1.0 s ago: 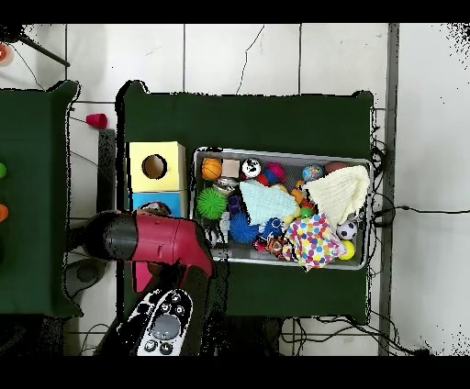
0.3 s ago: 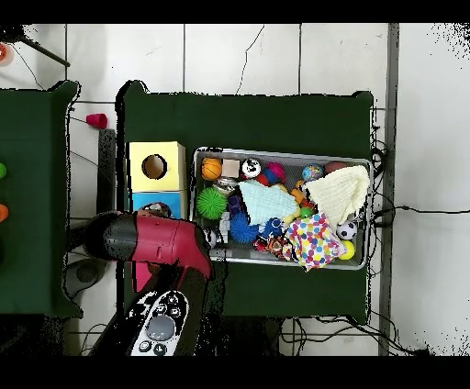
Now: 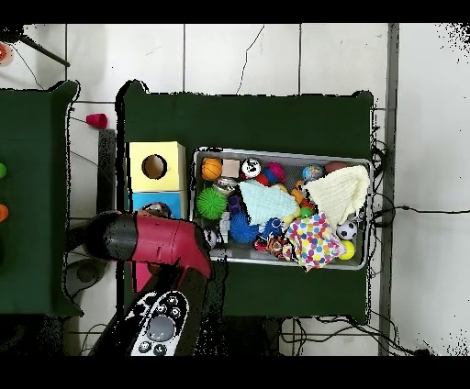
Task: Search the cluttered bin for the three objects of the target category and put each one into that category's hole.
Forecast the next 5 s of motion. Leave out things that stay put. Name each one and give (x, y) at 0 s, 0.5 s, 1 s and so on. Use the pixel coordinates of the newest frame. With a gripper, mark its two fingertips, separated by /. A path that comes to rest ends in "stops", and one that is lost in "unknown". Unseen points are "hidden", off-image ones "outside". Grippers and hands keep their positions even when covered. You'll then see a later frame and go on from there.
gripper: (170, 213)/(175, 227) (166, 216)/(171, 231) (163, 207)/(168, 223) (161, 206)/(166, 222) (160, 204)/(165, 218) (162, 196)/(166, 211) (160, 200)/(164, 215) (162, 197)/(166, 213) (174, 185)/(178, 200) (176, 195)/(178, 201) (177, 201)/(177, 201)

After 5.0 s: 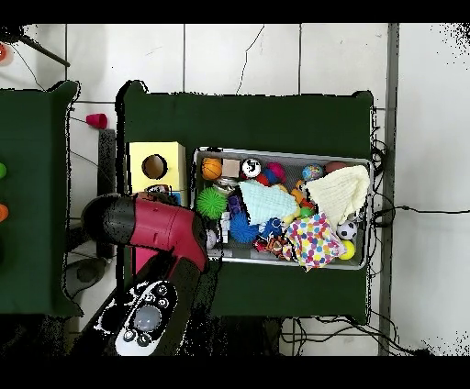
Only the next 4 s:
gripper: (177, 201)/(177, 201) (177, 201)/(177, 201) (171, 204)/(171, 204) (163, 206)/(163, 206) (155, 216)/(155, 216) (150, 224)/(150, 224) (159, 213)/(159, 213) (165, 209)/(165, 209) (172, 216)/(172, 216)

